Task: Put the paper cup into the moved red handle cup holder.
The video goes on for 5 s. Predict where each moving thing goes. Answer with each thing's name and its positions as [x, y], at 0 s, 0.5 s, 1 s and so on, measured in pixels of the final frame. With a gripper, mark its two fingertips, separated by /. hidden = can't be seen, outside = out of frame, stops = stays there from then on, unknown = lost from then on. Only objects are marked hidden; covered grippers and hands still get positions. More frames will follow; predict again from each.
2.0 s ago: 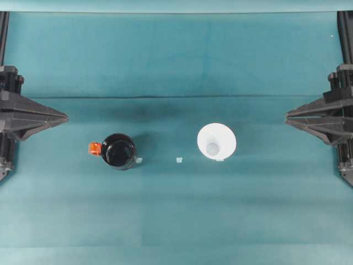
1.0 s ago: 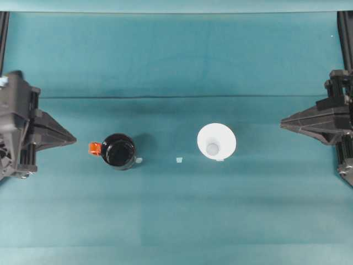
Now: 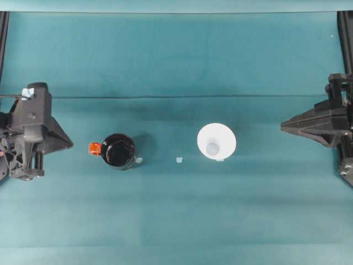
black cup holder with red handle: [117, 151] [117, 151] [117, 151] [117, 151] [115, 150] [109, 145] [102, 139] [102, 136] [149, 136] [171, 143] [175, 147]
left gripper: [73, 144]/[73, 146] [81, 134]/[79, 163] [93, 135]/[91, 162] [102, 136]/[100, 162] [101, 136]/[99, 159] [92, 135]/[91, 151] [83, 133]/[83, 142] [82, 131]/[82, 137] [130, 132]/[129, 138] [152, 139]/[152, 145] [157, 144]/[156, 150]

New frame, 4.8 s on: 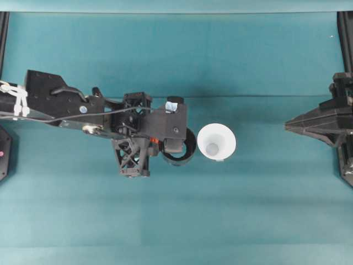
left gripper: [158, 142]/[157, 149] [156, 146]/[155, 152] [157, 147]/[157, 153] [157, 147]/[157, 153] [158, 147]/[157, 154] [163, 136]/[162, 160] [146, 136]/[144, 162] [124, 128]/[122, 157] [114, 125]/[111, 156] stops
right gripper: [285, 124]/[285, 129] [285, 124]/[285, 129] [285, 124]/[285, 129] [285, 124]/[285, 129] [285, 124]/[285, 129] [285, 124]/[285, 129] [286, 125]/[286, 130] [291, 118]/[291, 125] [292, 105]/[288, 126] [274, 94]/[264, 122] [252, 103]/[240, 123]

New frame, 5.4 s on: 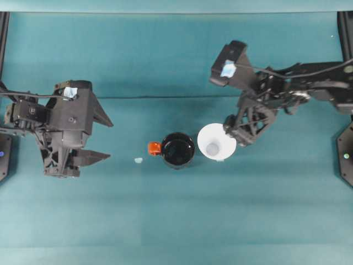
white paper cup: [216, 142] [216, 142] [217, 143] [218, 144] [219, 137] [210, 127] [191, 130] [179, 140] [179, 143] [179, 145] [177, 147]
right gripper: [238, 119]/[226, 131] [230, 127]/[218, 139] [227, 133]/[219, 142] [227, 139]/[224, 143] [229, 131]/[225, 135] [221, 121]/[218, 125] [203, 124]/[199, 128] [189, 135]/[185, 139] [188, 139]/[185, 143] [187, 142]/[184, 146] [185, 144]/[182, 148]

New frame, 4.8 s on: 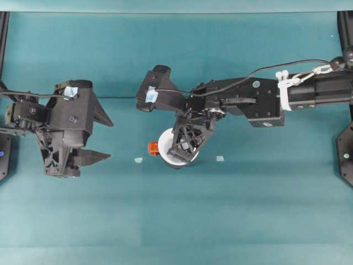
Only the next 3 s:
left gripper: [114, 125]/[111, 156] [114, 125]/[111, 156] [110, 123]/[108, 154] [109, 122]/[106, 154] [107, 121]/[104, 153] stops
right gripper: [186, 143]/[183, 147] [184, 145]/[181, 149] [188, 139]/[173, 150] [188, 135]/[173, 146] [188, 131]/[172, 143] [201, 129]/[185, 141] [211, 129]/[195, 140]

